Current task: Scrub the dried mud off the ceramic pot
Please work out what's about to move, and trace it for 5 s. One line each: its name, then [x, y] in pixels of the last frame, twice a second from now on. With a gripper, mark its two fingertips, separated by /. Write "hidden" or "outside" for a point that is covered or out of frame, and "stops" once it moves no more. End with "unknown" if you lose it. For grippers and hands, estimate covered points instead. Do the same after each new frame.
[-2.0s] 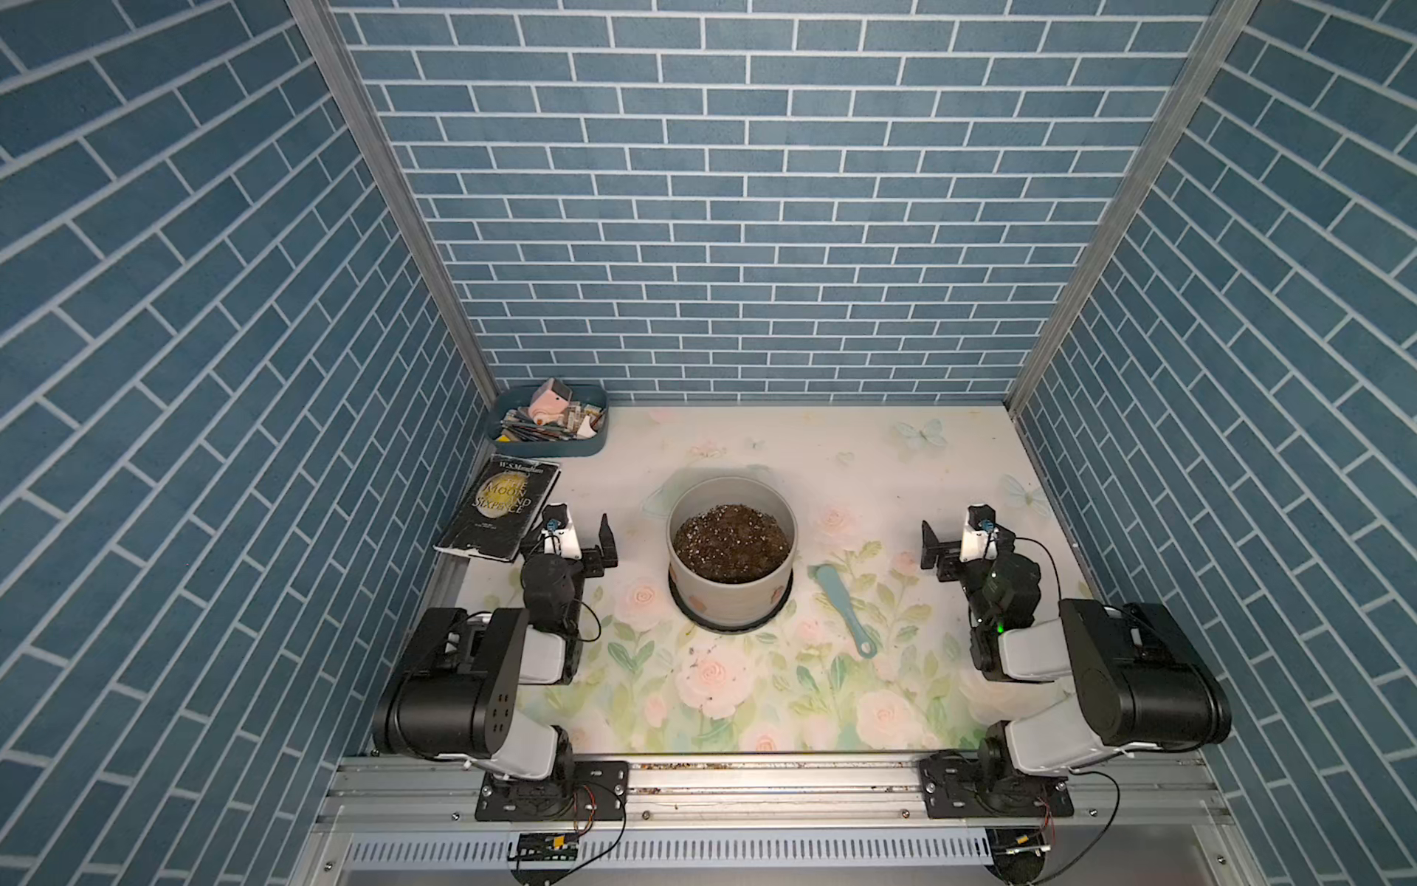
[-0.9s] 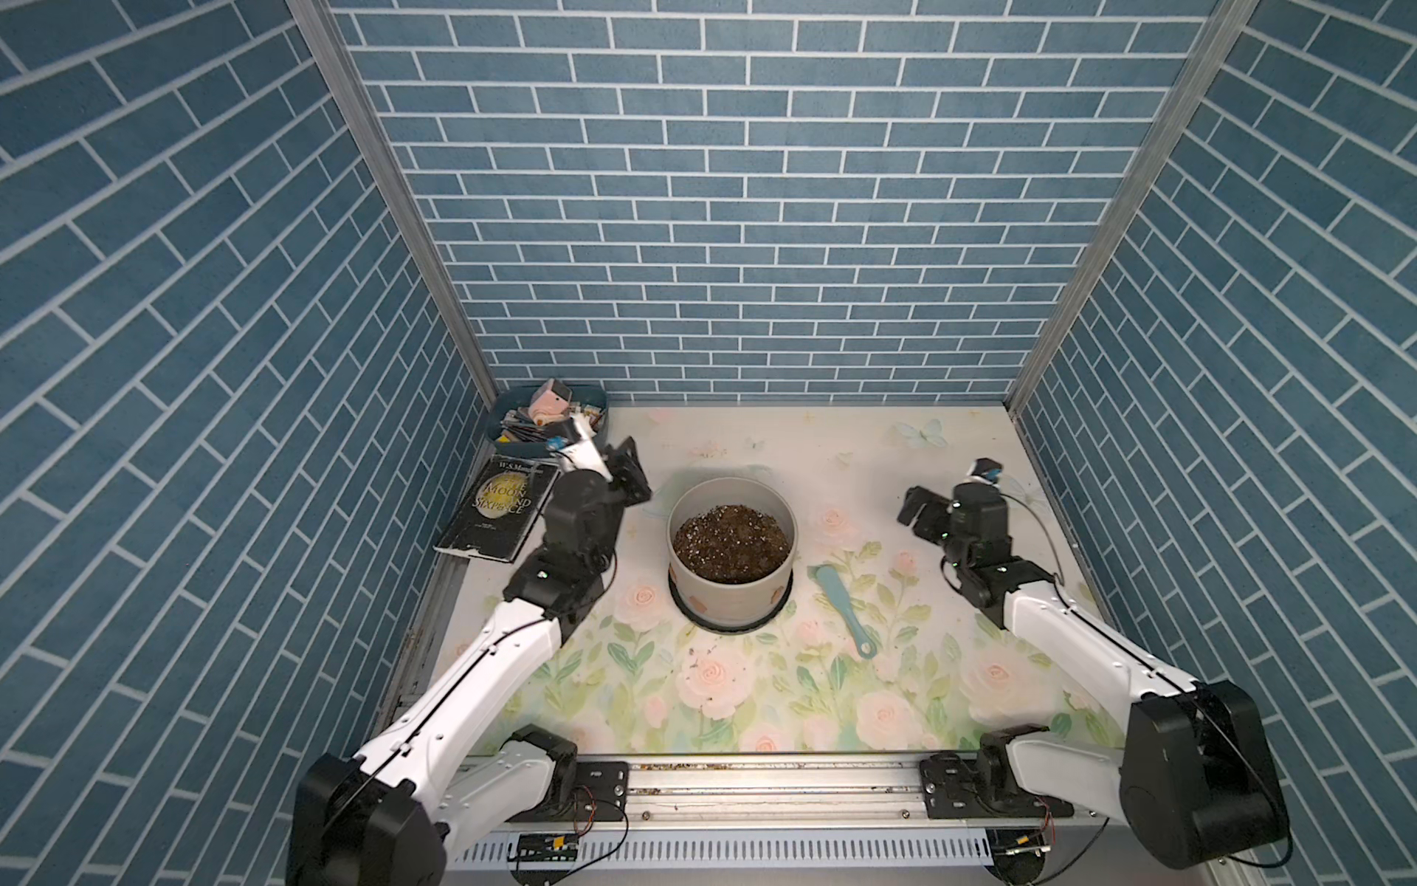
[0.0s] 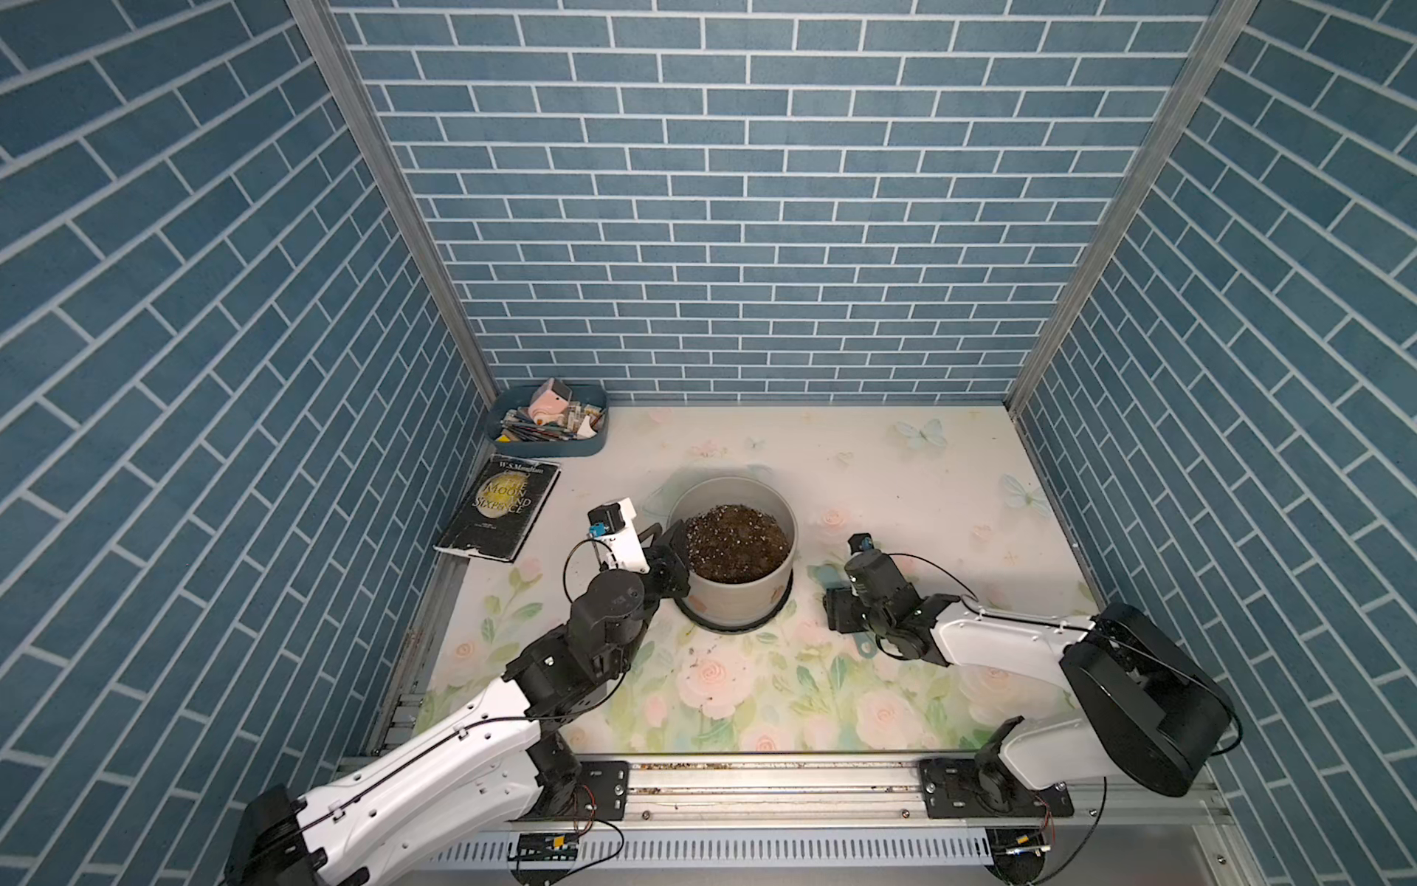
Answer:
teal scrub brush: [844, 607] [848, 607] [852, 605] [830, 588] [807, 571] [784, 554] [784, 554] [782, 544] stops
robot's left gripper: [663, 527]/[684, 525] [668, 539]/[688, 537] [682, 541]/[709, 540] [721, 532]/[761, 546] [760, 521]/[782, 555] [780, 523]/[791, 555] [794, 520]/[798, 529] [779, 490]/[791, 490] [771, 497]/[784, 493] [774, 502]/[785, 496] [767, 508]/[776, 501]
robot's right gripper: [824, 602]/[858, 598] [829, 615]/[856, 611] [846, 620]/[856, 619] [822, 569]/[830, 568] [795, 555]/[797, 549] [784, 566]/[784, 560] [783, 571]/[783, 565] [778, 552]/[800, 539] [785, 569]/[826, 554] [784, 569]/[799, 560] [777, 567]/[797, 556]

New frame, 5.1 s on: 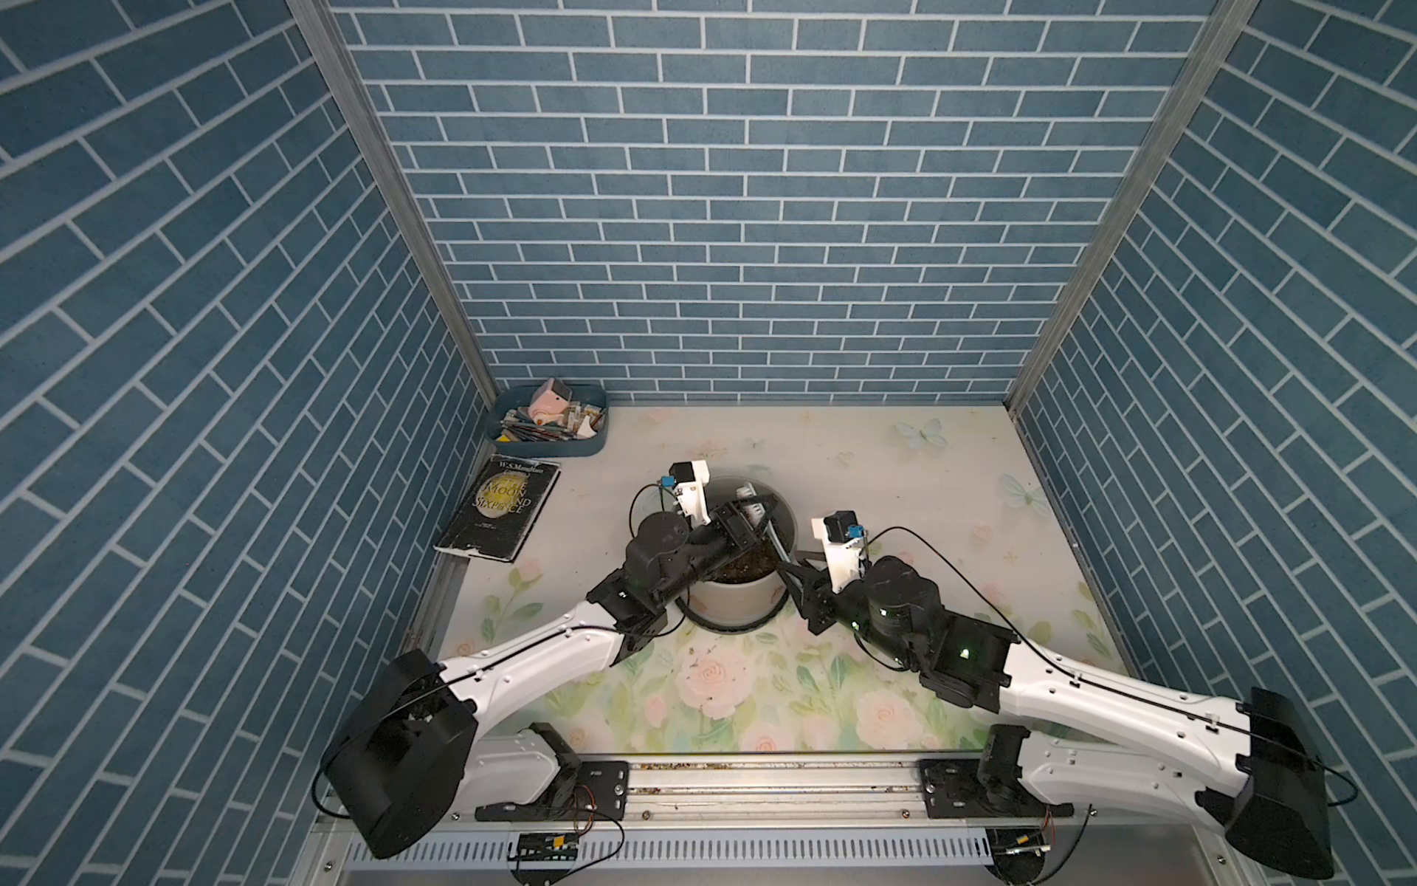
teal scrub brush: [777, 540] [777, 540] [818, 532] [863, 558] [843, 594] stops
robot's left gripper: [767, 506]/[776, 499] [767, 507]/[776, 500] [681, 501]/[716, 485] [640, 513]/[681, 496] [658, 505]/[695, 490] [667, 500]/[694, 491] [675, 501]/[679, 500] [665, 485]/[698, 475] [678, 487]/[703, 480] [678, 497]/[697, 492] [679, 470]/[714, 466]
robot's right gripper: [777, 566]/[794, 556] [783, 562]/[785, 561] [827, 552]/[829, 552] [868, 580]/[870, 580] [847, 614]/[849, 614] stops

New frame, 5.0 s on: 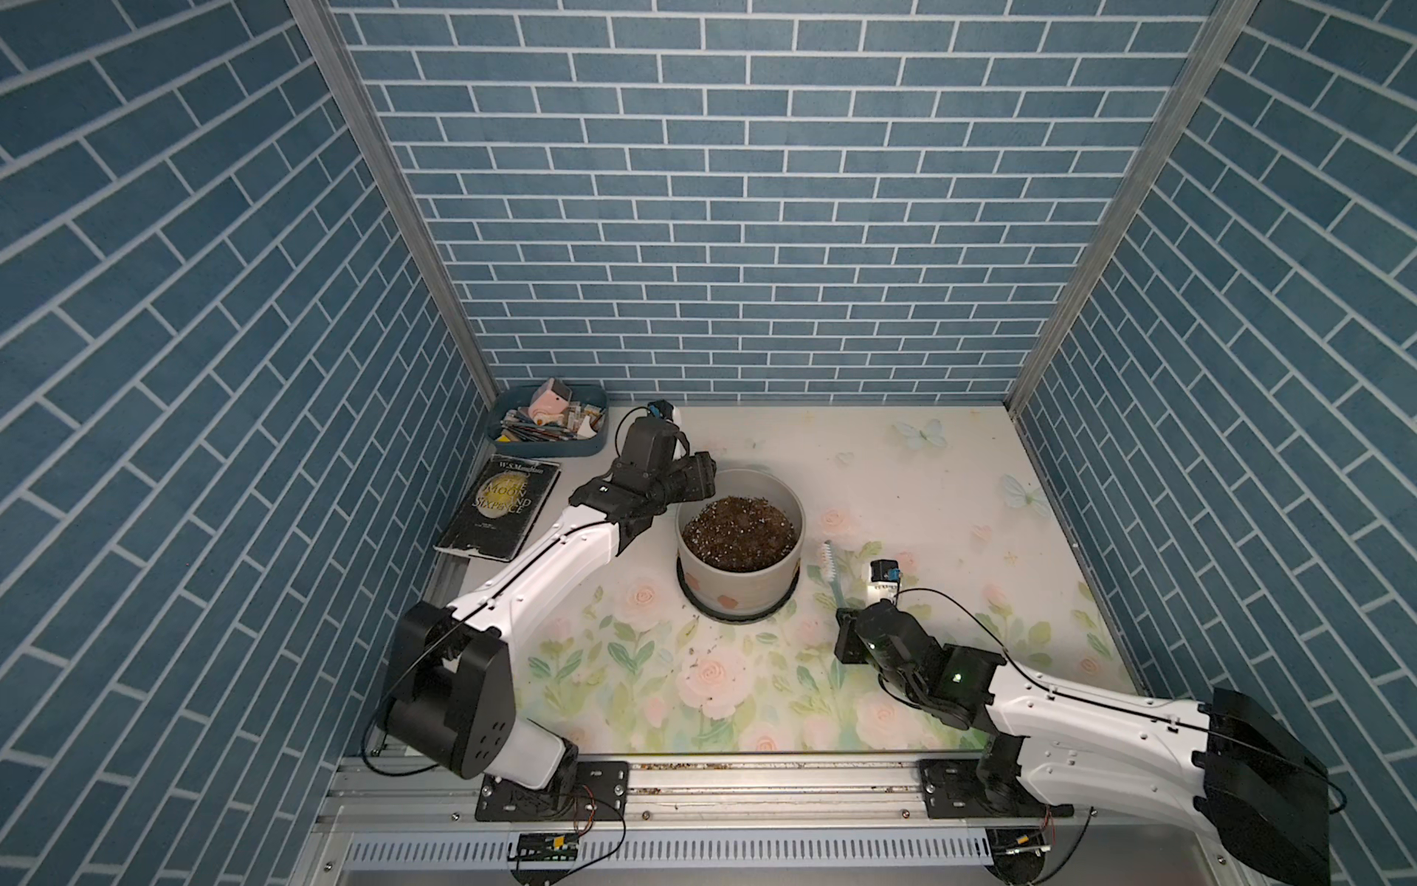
teal scrub brush: [837, 594] [835, 594] [835, 594] [817, 580] [813, 578] [815, 585] [817, 589] [825, 581] [861, 589] stops
robot's left gripper: [679, 470]/[714, 466] [683, 492]/[705, 490] [683, 501]/[688, 501] [680, 502]/[687, 502] [681, 502]/[688, 502] [681, 502]/[688, 502] [681, 502]/[688, 502] [681, 502]/[687, 502] [681, 502]/[687, 502] [678, 502]/[693, 502] [674, 484]/[708, 480]
robot's right gripper: [838, 613]/[839, 613] [835, 612]/[837, 612] [835, 612]/[836, 613] [816, 600]/[817, 600] [809, 597]/[810, 597] [821, 598]/[822, 598] [811, 611]/[813, 611] [819, 601]/[820, 601] [860, 603]/[861, 603] [877, 619]/[879, 619] [868, 607]/[869, 608]

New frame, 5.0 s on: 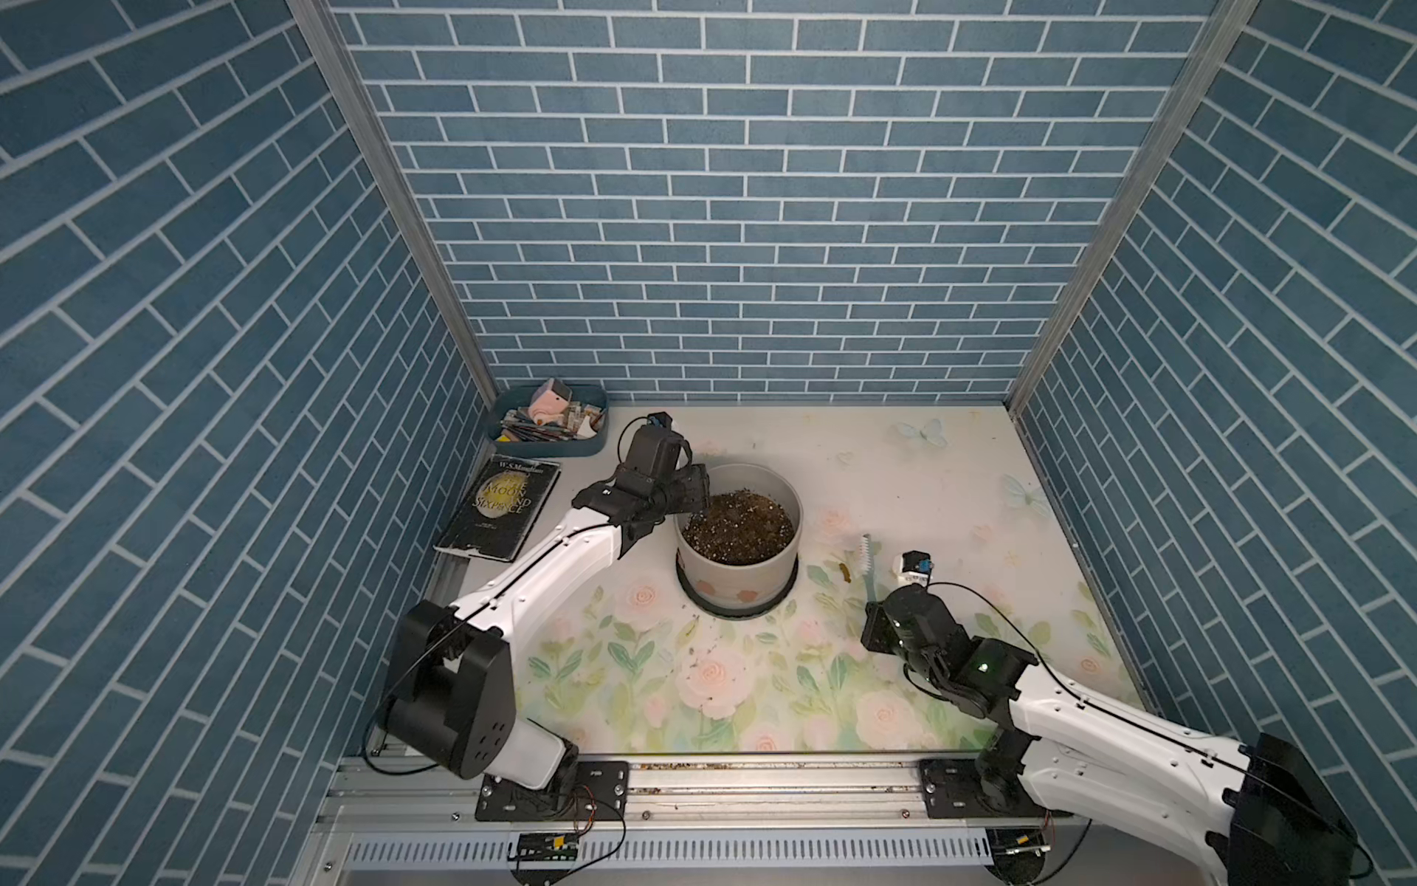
ceramic pot of soil with black saucer: [737, 536] [735, 536] [713, 563] [717, 559] [722, 555] [726, 552] [742, 538] [744, 536] [744, 536] [734, 546] [724, 556]
teal scrub brush: [870, 585] [839, 589] [830, 589] [832, 590] [835, 591] [837, 591] [839, 591] [839, 591] [839, 594] [832, 598] [825, 602]
robot's left gripper: [674, 484]/[708, 480] [685, 483]/[714, 481] [660, 513]/[691, 507] [671, 493]/[711, 489] [676, 468]/[719, 473] [680, 488]/[707, 493] [683, 510]/[689, 510] [676, 506]/[713, 501] [691, 491]/[726, 490] [677, 500]/[707, 500] [665, 505]/[698, 499]
robot's right gripper: [868, 607]/[869, 608] [838, 613]/[839, 613] [829, 612]/[831, 612] [831, 617]/[832, 617] [831, 615]/[832, 615] [835, 615]/[836, 615] [836, 615]/[837, 615] [837, 615]/[838, 616] [838, 619]/[839, 619] [838, 626]/[839, 626] [823, 626]/[825, 626]

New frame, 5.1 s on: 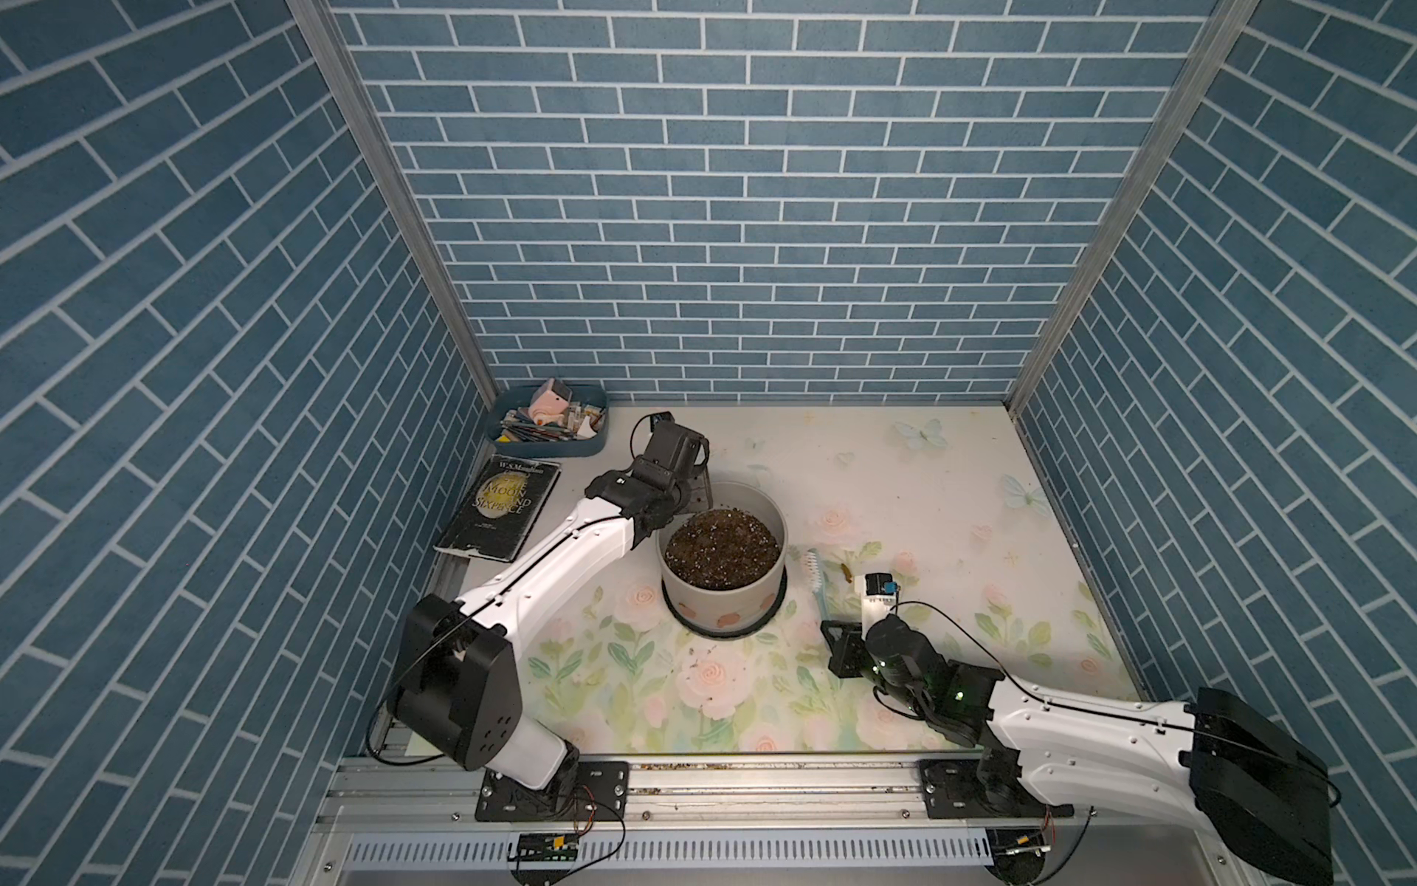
ceramic pot of soil with black saucer: [722, 558] [730, 542] [737, 529] stops
teal scrub brush: [824, 602] [825, 602] [826, 601] [822, 589] [815, 575] [818, 570] [821, 565] [826, 574] [819, 567] [828, 567] [836, 567]
robot's left gripper: [669, 489]/[702, 484] [669, 502]/[690, 503] [675, 507]/[682, 506] [671, 492]/[702, 486] [680, 495]/[693, 494] [682, 498]/[691, 497] stops
robot's right gripper: [823, 626]/[824, 626] [824, 626]/[825, 626] [826, 628]/[827, 628] [817, 600]/[818, 600] [807, 599]/[808, 599] [804, 597]/[805, 597] [821, 587]/[823, 587] [827, 593]/[829, 593] [815, 587]/[816, 587] [830, 585]/[831, 585] [858, 578]/[859, 578]

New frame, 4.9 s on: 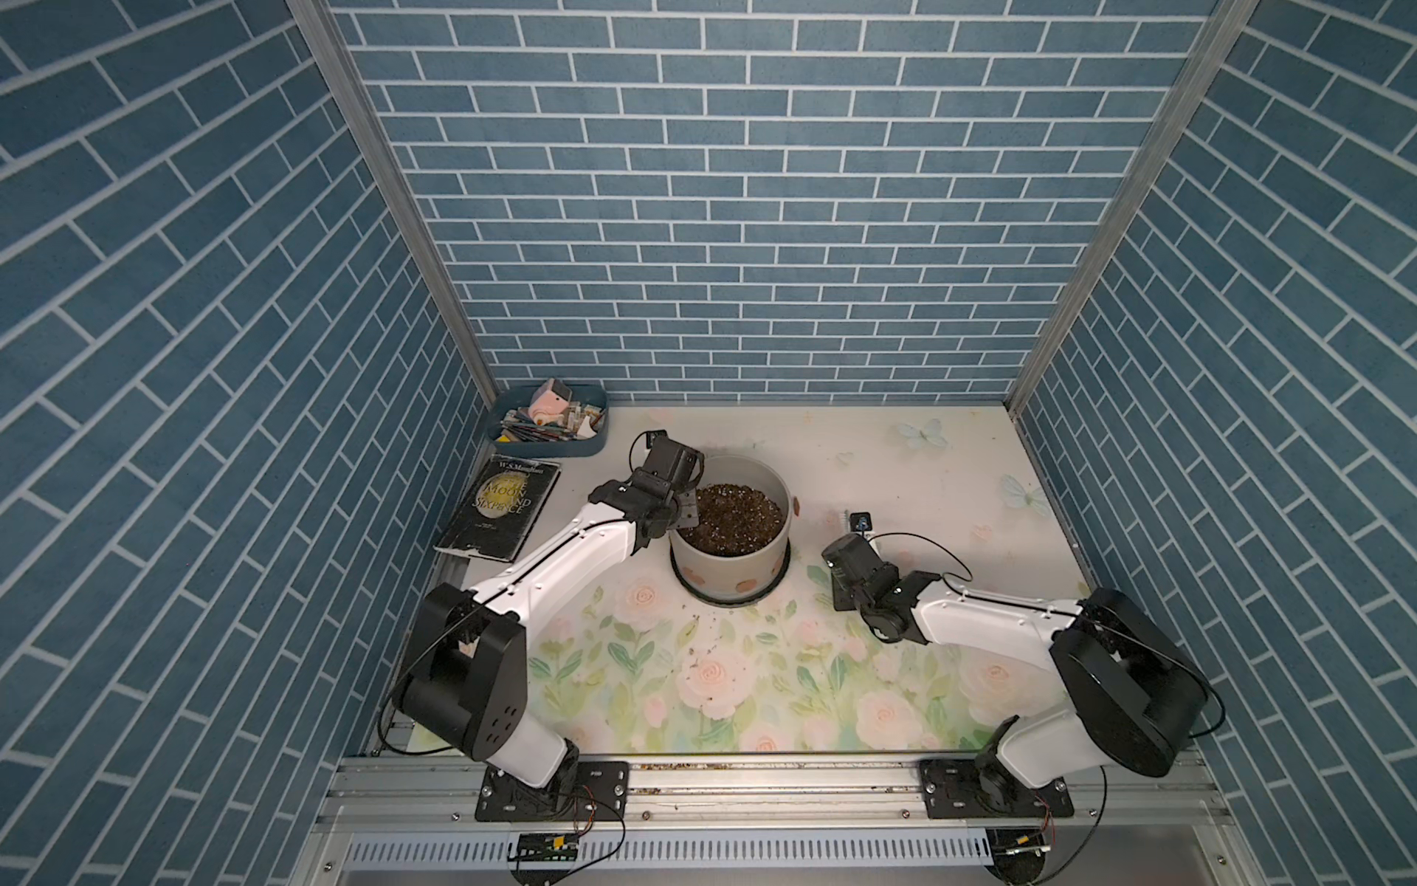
teal scrub brush: [839, 567] [821, 565] [823, 584] [813, 588] [788, 574] [797, 570] [802, 582] [800, 578] [813, 577] [827, 576] [835, 576]
robot's left gripper: [668, 504]/[677, 503] [665, 466]/[708, 463] [677, 494]/[684, 494] [649, 525]/[656, 524] [651, 524]/[659, 523] [651, 523]/[659, 523] [652, 497]/[687, 494] [653, 493]/[685, 491] [656, 499]/[672, 498] stops
robot's right gripper: [853, 574]/[854, 573] [826, 587]/[828, 586] [824, 606]/[826, 606] [815, 614]/[816, 614] [783, 594]/[784, 594] [796, 587]/[797, 587] [802, 606]/[803, 606] [797, 597]/[798, 597] [819, 596]/[821, 596] [845, 625]/[846, 625] [830, 602]/[832, 602]

